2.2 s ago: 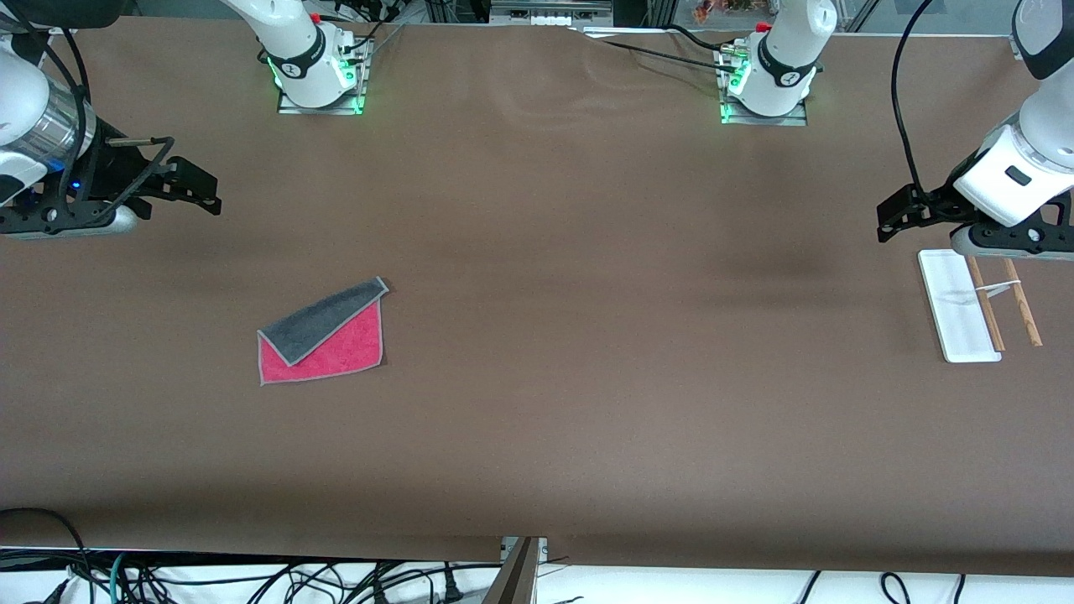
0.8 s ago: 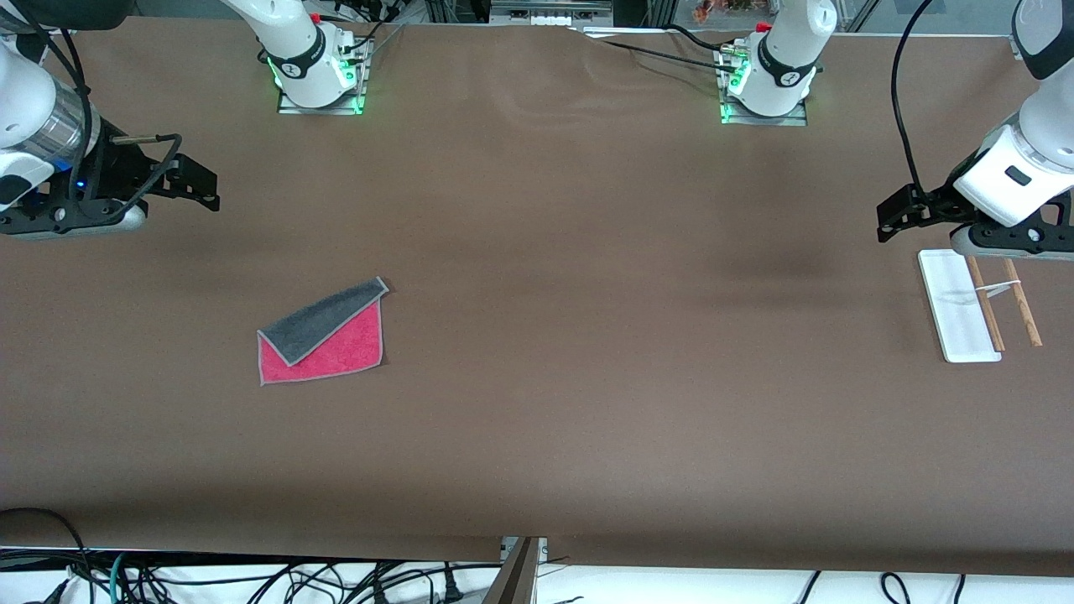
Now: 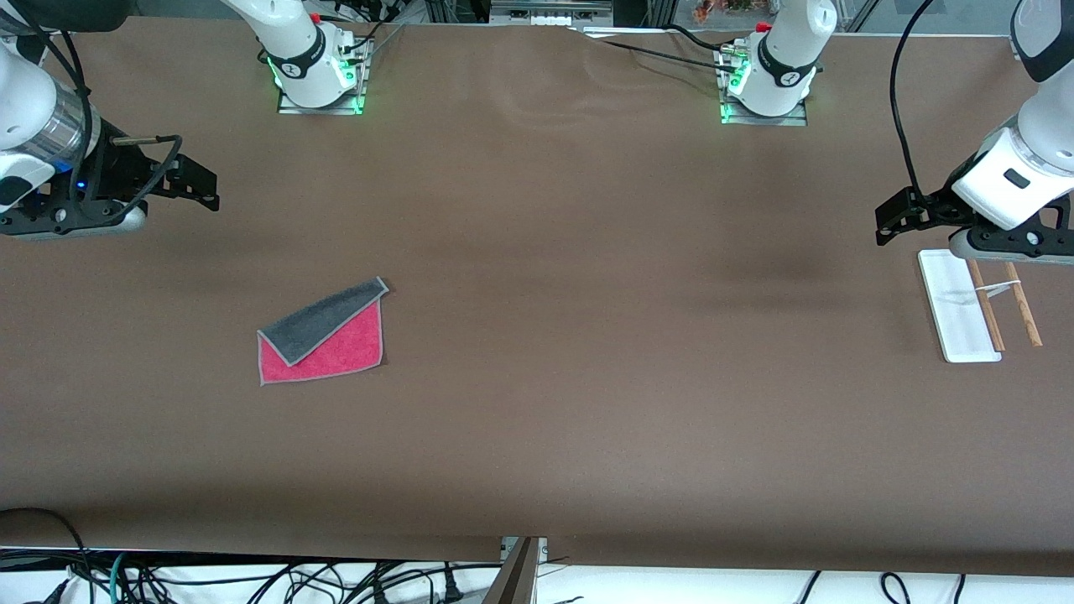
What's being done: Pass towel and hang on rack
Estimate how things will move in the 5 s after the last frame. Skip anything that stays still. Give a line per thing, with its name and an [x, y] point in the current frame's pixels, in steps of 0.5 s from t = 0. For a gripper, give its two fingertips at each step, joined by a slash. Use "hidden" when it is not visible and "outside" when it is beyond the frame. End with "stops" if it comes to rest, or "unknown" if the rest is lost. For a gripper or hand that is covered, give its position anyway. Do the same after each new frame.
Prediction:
pink and grey towel: [326, 337] [326, 337] [326, 337] [326, 337] [326, 337] [327, 339] [338, 342] [377, 328] [450, 306] [517, 300] [562, 292]
robot's left gripper: [880, 241]/[946, 247] [879, 242]/[944, 248] [878, 242]/[943, 249] [876, 242]/[941, 249] [876, 242]/[941, 249] [876, 242]/[941, 249] [876, 242]/[941, 249] [875, 242]/[940, 249] [819, 233]/[878, 245] [754, 223]/[795, 252] [705, 231]/[719, 277]
robot's right gripper: [149, 211]/[214, 206] [175, 243]/[236, 238] [299, 327]/[348, 333] [353, 355]/[395, 364] [359, 361]/[392, 369] [371, 363]/[380, 365] [376, 357]/[377, 357] [376, 337]/[377, 337] [437, 294]/[438, 294] [502, 271]/[503, 272] [570, 261]/[570, 262]

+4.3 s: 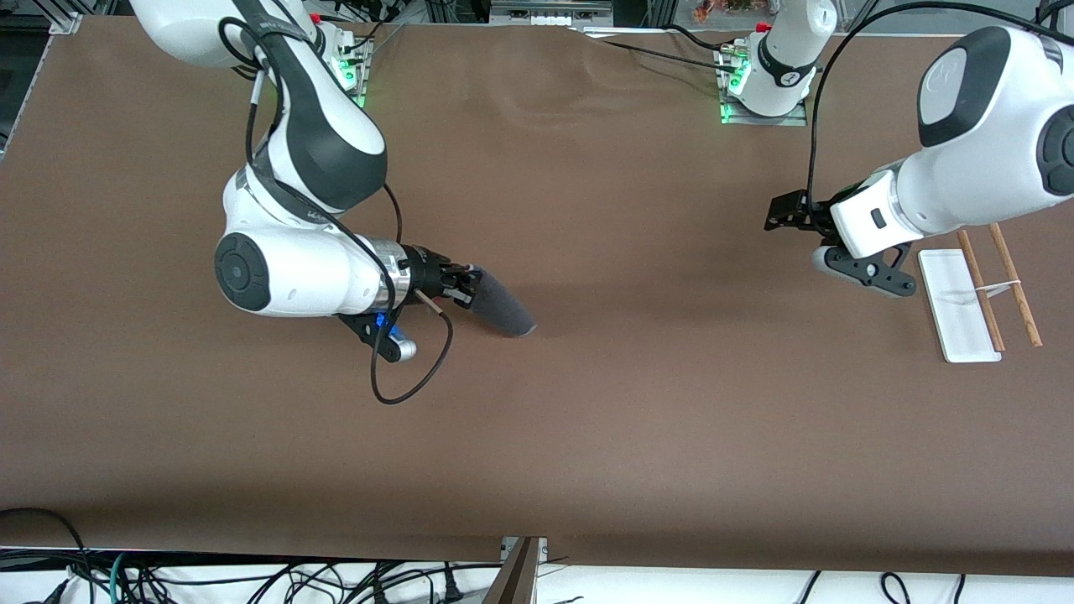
pink and grey towel: [498, 304] [543, 295] [588, 287] [622, 279] [620, 276] [618, 273] [623, 273] [659, 297] [748, 320] [879, 315] [968, 300]
robot's left gripper: [770, 225]/[819, 247] [726, 227]/[752, 267] [683, 242]/[687, 293] [649, 258]/[647, 312] [643, 264]/[637, 315] [630, 285]/[629, 295] [639, 293]/[638, 295] [668, 292]/[668, 293] [749, 295]/[749, 297] [914, 304]/[914, 306] [1020, 290]/[1020, 291]
robot's right gripper: [477, 276]/[478, 277] [546, 265]/[547, 265] [601, 253]/[602, 254] [635, 239]/[636, 239] [637, 238]/[637, 239] [637, 239]/[637, 239] [635, 234]/[641, 250] [605, 233]/[618, 287] [534, 252]/[549, 309] [417, 275]/[448, 315] [273, 251]/[323, 264]

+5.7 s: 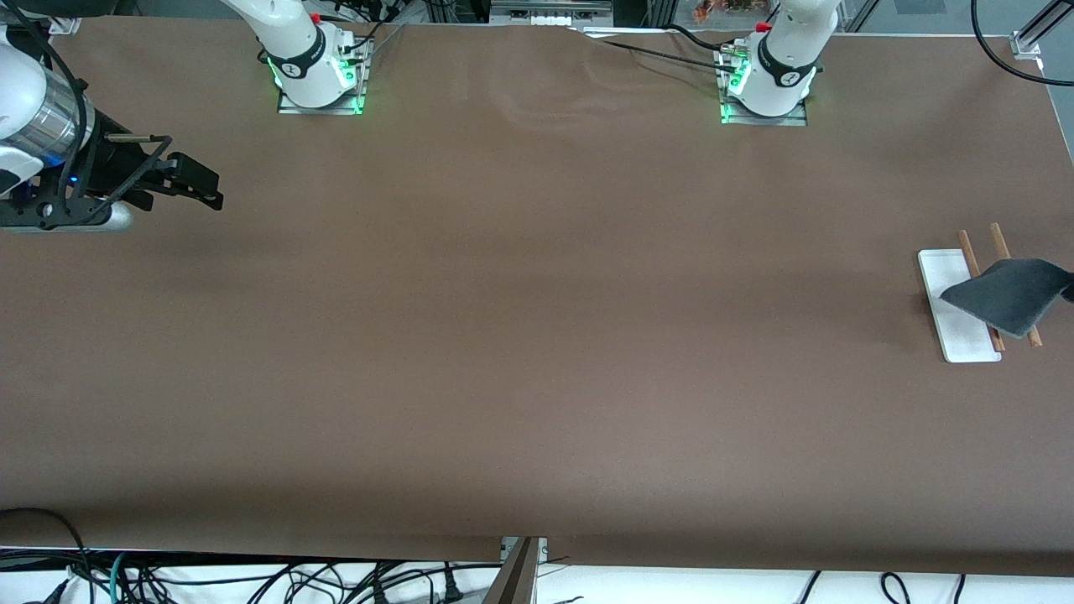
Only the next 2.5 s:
robot's left gripper: [1059, 291]/[1060, 293] [1046, 285]/[1051, 302] [1072, 274]/outside [1059, 257]/outside [980, 259]/[1021, 307] [866, 245]/[927, 274]
robot's right gripper: [155, 206]/[218, 205] [145, 212]/[210, 212] [142, 222]/[208, 220] [144, 226]/[210, 224] [154, 228]/[219, 226] [158, 228]/[224, 225]

